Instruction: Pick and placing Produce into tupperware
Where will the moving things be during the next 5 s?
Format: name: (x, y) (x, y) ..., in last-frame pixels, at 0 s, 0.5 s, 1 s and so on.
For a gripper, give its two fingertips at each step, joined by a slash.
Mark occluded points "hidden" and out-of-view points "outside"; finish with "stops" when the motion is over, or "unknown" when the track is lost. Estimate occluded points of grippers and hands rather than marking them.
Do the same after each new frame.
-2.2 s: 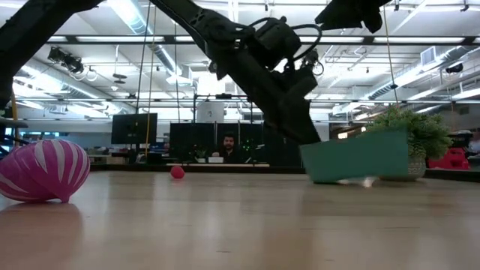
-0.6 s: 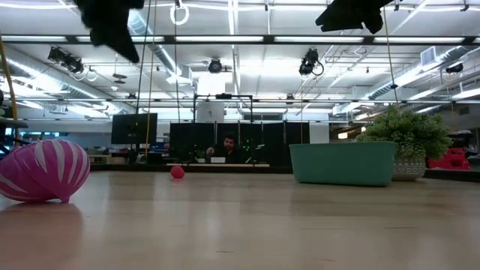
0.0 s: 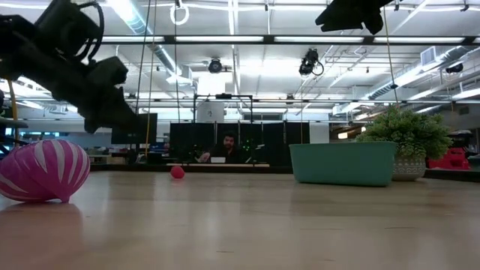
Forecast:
small red fruit: (177, 173) (177, 173) (177, 173) (177, 173) (177, 173) (179, 172) (182, 171) (196, 160) (251, 106) (317, 129) hidden
robot's left gripper: (145, 129)/(146, 127) (155, 115)/(159, 109) (156, 141)/(166, 132) (165, 155)/(176, 147) (184, 175)/(196, 173) (177, 184)/(189, 183) (178, 185)/(184, 184) (196, 171)/(201, 168) (260, 110)/(265, 104) (323, 131)/(331, 128) (334, 145)/(345, 143)

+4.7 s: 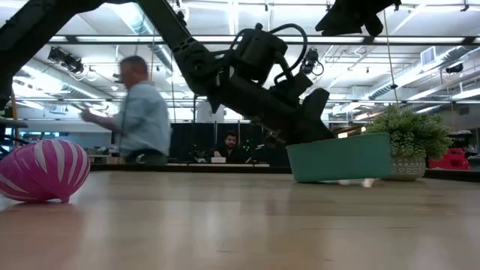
robot's left gripper: (331, 150)/(339, 148) (335, 144)/(349, 141) (310, 85)/(320, 79) (225, 84)/(227, 77) (147, 85)/(144, 79) (104, 58)/(104, 56) (106, 83)/(107, 76) (107, 138)/(108, 133) (118, 131)/(119, 125) (124, 131)/(124, 120) (122, 146)/(116, 134)

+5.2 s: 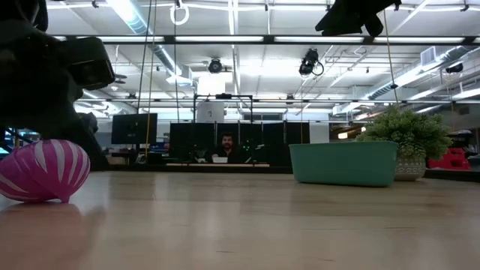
purple striped onion: (43, 171) (19, 172) (31, 170) (22, 173) (34, 172) (64, 166) (151, 131) (227, 117) (276, 127) (324, 138) (346, 147)
robot's left gripper: (108, 168)/(99, 156) (106, 192)/(94, 182) (115, 152)/(103, 132) (55, 151)/outside (60, 201)/outside (82, 193)/(18, 203) (170, 149)/(135, 167) (255, 83)/(259, 87) (329, 93)/(340, 90) (323, 133)/(336, 133) (324, 137)/(337, 136)

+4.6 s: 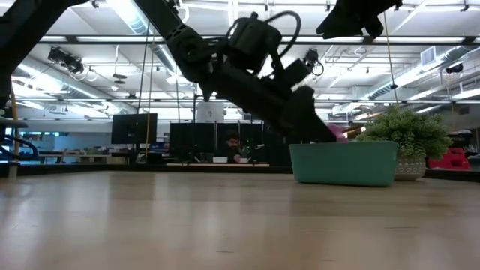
purple striped onion: (334, 140) (349, 148) (355, 151) stops
robot's left gripper: (323, 140)/(336, 140) (324, 125)/(337, 123) (243, 58)/(247, 55) (153, 8)/outside outside (99, 37)/(88, 16) (113, 57)/(103, 36) stops
robot's right gripper: (317, 32)/(323, 36) (317, 32)/(323, 36) (317, 31)/(323, 36) (314, 22)/(320, 28) (345, 19)/(346, 26) (347, 69)/(348, 77) (353, 54)/(352, 63) (366, 49)/(361, 61) (367, 70)/(364, 82) (368, 77)/(364, 87) (368, 77)/(364, 87)

